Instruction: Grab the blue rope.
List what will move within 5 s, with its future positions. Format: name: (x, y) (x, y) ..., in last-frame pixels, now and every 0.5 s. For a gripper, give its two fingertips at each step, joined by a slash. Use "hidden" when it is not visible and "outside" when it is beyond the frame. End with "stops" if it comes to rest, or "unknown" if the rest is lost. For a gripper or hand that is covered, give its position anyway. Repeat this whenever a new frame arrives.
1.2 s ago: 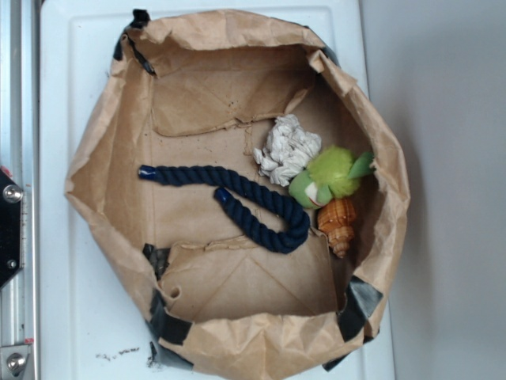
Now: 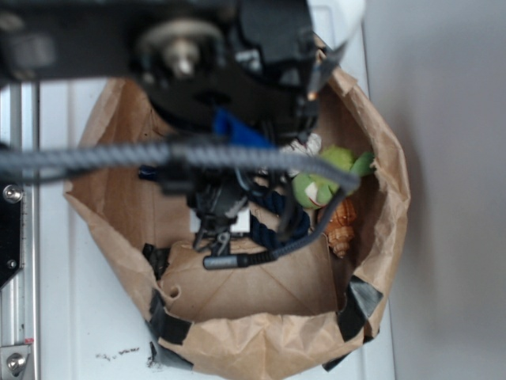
black robot gripper: (221, 217)/(225, 135) (197, 229)/(205, 147) (183, 237)/(192, 155) (200, 228)/(209, 155) (227, 218)/(232, 156) (235, 221)/(236, 163) (235, 222)/(234, 174) (224, 216)/(223, 175) (200, 212)/(201, 172) (183, 219)/(186, 163) (189, 220)/(191, 159)

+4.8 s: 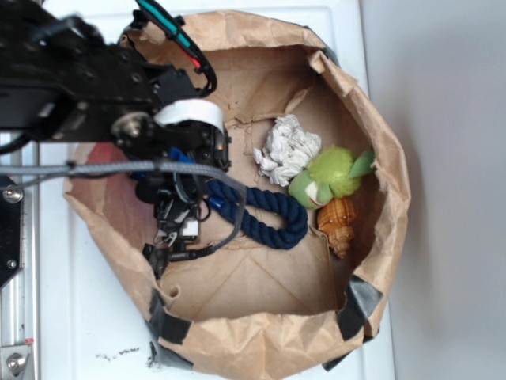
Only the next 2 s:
blue rope: (236, 204) (238, 204) (250, 207) (252, 207) (254, 206)
black robot gripper: (185, 226)/(187, 158) (198, 212)/(199, 162) (219, 201)/(219, 174) (222, 194)/(221, 174) (225, 191)/(222, 172)

